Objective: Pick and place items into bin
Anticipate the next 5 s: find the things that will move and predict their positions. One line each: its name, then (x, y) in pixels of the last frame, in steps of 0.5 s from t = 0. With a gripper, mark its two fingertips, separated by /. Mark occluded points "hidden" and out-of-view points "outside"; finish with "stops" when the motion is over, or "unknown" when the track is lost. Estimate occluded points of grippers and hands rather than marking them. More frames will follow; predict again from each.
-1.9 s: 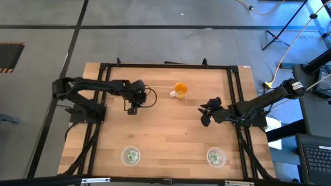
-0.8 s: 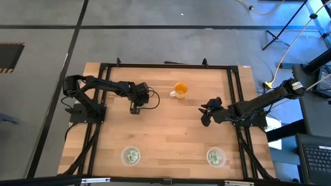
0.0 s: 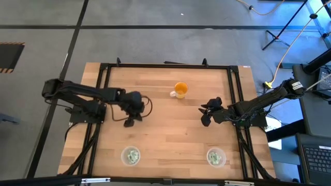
robot's left gripper: (142, 120)/(142, 120) (137, 144)/(137, 144) (136, 155)/(136, 155) (135, 156)/(135, 156) (136, 156)/(135, 158) (132, 137)/(132, 139) (129, 104)/(129, 107) (135, 92)/(135, 94) (131, 91)/(131, 93) (127, 89)/(128, 91) (128, 91)/(129, 93)

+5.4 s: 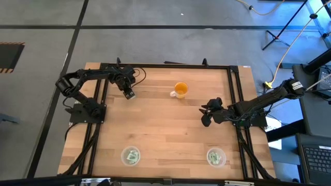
pale green packet: (131, 94) (131, 94) hidden hidden (132, 113) (132, 140) (134, 154) stops
robot's left gripper: (128, 91)/(130, 94) (128, 92)/(129, 94) (128, 94)/(129, 94) (129, 91)/(129, 92) (131, 109)/(131, 109) (131, 141)/(131, 141) (131, 155)/(131, 156) (129, 154)/(129, 154) (131, 150)/(130, 153) (140, 122)/(139, 124) (136, 99)/(136, 102)
robot's right gripper: (199, 110)/(201, 107) (199, 110)/(201, 107) (199, 110)/(201, 107) (199, 110)/(201, 107) (199, 110)/(202, 107) (199, 110)/(202, 107) (199, 109)/(201, 106) (199, 109)/(201, 106) (199, 109)/(201, 106) (197, 109)/(199, 106) (204, 100)/(205, 97)

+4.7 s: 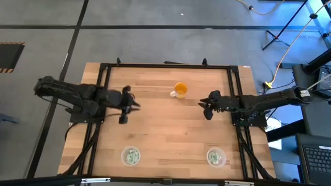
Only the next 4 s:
robot's left gripper: (140, 107)/(140, 110) (133, 97)/(133, 100) (124, 93)/(125, 95) (126, 92)/(126, 94) (130, 96)/(130, 98) stops
robot's right gripper: (198, 105)/(200, 102) (207, 100)/(208, 97) (212, 98)/(213, 94) (211, 100)/(211, 96) (208, 101)/(209, 97) stops

